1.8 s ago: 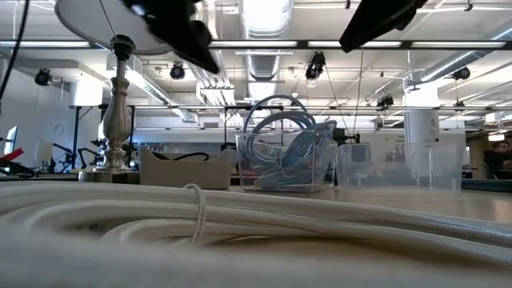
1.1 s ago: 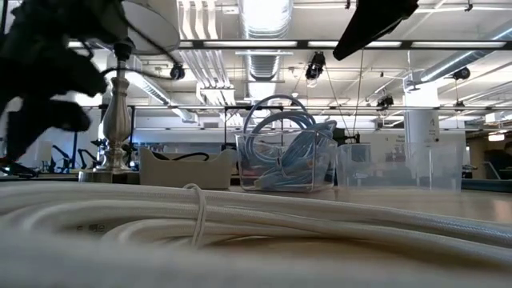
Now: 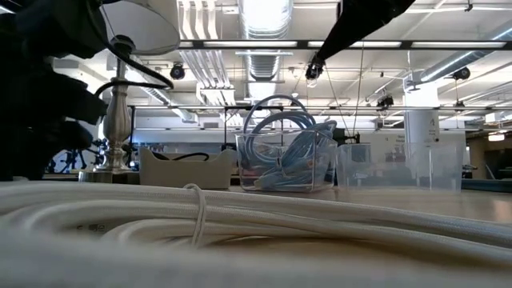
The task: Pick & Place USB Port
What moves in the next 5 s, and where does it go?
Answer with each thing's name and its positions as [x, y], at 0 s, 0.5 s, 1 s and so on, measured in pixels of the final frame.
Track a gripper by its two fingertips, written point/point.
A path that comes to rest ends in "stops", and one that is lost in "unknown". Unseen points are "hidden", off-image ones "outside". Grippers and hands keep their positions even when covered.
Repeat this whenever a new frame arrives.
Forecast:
coiled white cable: hidden [124, 162] [206, 96] [239, 71] [254, 85] [264, 78] [269, 81] [277, 81] [304, 74] [379, 97] [404, 138]
translucent plastic bin: [399, 166] [399, 166] [399, 166] [399, 166] [399, 166] [399, 166] [399, 166] [399, 166] [399, 166] [401, 166] [412, 166]
robot's left gripper: [22, 208]/outside [128, 162]/[126, 163] [199, 82]/[200, 83] [226, 58]/[228, 59] [240, 55]/[241, 57] [248, 42]/[249, 43] [248, 46]/[250, 47] [249, 54]/[253, 57] [247, 54]/[254, 60] stops
robot's right gripper: [319, 58]/[319, 58] [283, 23]/[286, 28] [264, 18]/[267, 30] [258, 20]/[263, 35] [267, 45]/[276, 54] [270, 51]/[277, 57] [274, 57]/[275, 58] [279, 64]/[280, 65] [301, 48]/[302, 49] [369, 74]/[370, 73] [391, 121]/[391, 120]

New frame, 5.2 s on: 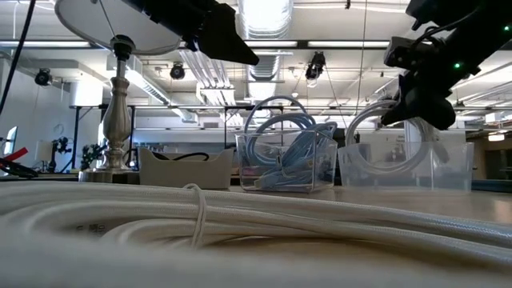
coiled white cable: [394, 140] [395, 147] [399, 155] [403, 160] stops
white braided HDMI cable: [252, 234] [252, 234] [252, 234] [252, 234] [252, 234] [252, 234] [252, 234] [252, 234] [254, 185] [258, 168] [262, 194]
robot's left gripper: [249, 57]/[257, 62] [249, 58]/[257, 62] [258, 58]/[264, 59] [271, 39]/[266, 19] [266, 39]/[263, 10] [293, 80]/[294, 46] [277, 109]/[279, 82] [267, 174]/[265, 150] [272, 238]/[277, 229] [315, 186]/[325, 166] [271, 218]/[277, 218]
robot's right gripper: [382, 121]/[382, 120] [380, 125]/[382, 119] [357, 89]/[361, 87] [343, 80]/[345, 81] [323, 53]/[325, 53] [316, 38]/[317, 35] [313, 31]/[315, 30] [319, 33]/[321, 35] [336, 12]/[333, 19] outside/[348, 2] outside

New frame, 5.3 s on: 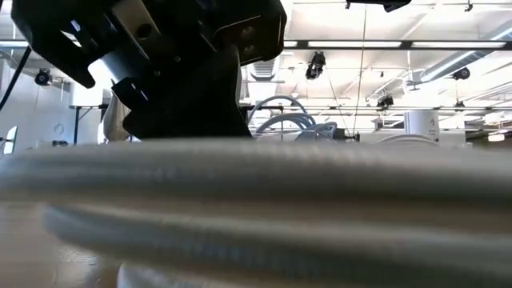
white braided HDMI cable: [264, 210] [300, 178] [329, 140] [325, 91] [322, 84] [318, 79] [314, 80] [310, 82] [325, 76] [341, 71] [368, 82]
robot's left gripper: [275, 215]/[278, 217] [282, 196]/[283, 197] [302, 81]/[304, 82] [299, 43]/[300, 45] [302, 27]/[304, 28] [309, 15]/[311, 17] [310, 16]/[314, 19] [307, 15]/[318, 23] [301, 15]/[316, 25] [297, 24]/[313, 33] [293, 31]/[310, 40]
robot's right gripper: outside outside [348, 9]/[343, 20] [326, 30]/[323, 34] [322, 51]/[321, 51] [321, 53]/[320, 51] [319, 55]/[319, 55] [318, 54]/[318, 54] [324, 48]/[324, 48] [352, 40]/[352, 39] [378, 59]/[379, 58]

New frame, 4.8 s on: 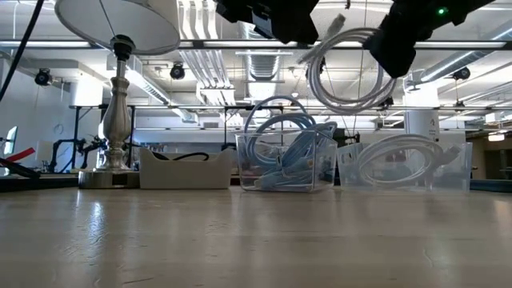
white braided HDMI cable: [350, 68] [376, 99] [382, 125] [382, 140] [382, 142] stops
robot's left gripper: [294, 30]/[310, 38] [293, 33]/[309, 41] [293, 34]/[310, 43] [295, 35]/[311, 43] [295, 35]/[311, 44] [295, 35]/[311, 44] outside outside outside [165, 67]/[165, 67] [139, 46]/[139, 45]
robot's right gripper: [364, 43]/[364, 43] [395, 78]/[395, 78] [398, 98]/[398, 98] [393, 112]/[398, 107] [381, 105]/[389, 96] [364, 86]/[372, 79] [363, 49]/[364, 48] [380, 5]/[380, 5] outside [421, 12]/[421, 12] [457, 26]/[456, 26]

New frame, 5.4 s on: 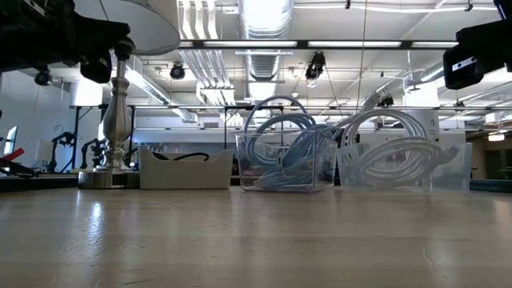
robot's left gripper: [134, 42]/[134, 42] [127, 26]/[127, 26] [126, 33]/[126, 33] [126, 33]/[125, 33] [127, 60]/[126, 59] [125, 73]/[125, 73] stops
robot's right gripper: [461, 36]/[461, 36] [488, 24]/[488, 24] [500, 17]/[500, 17] [428, 54]/[428, 54] [407, 79]/[407, 79] stops

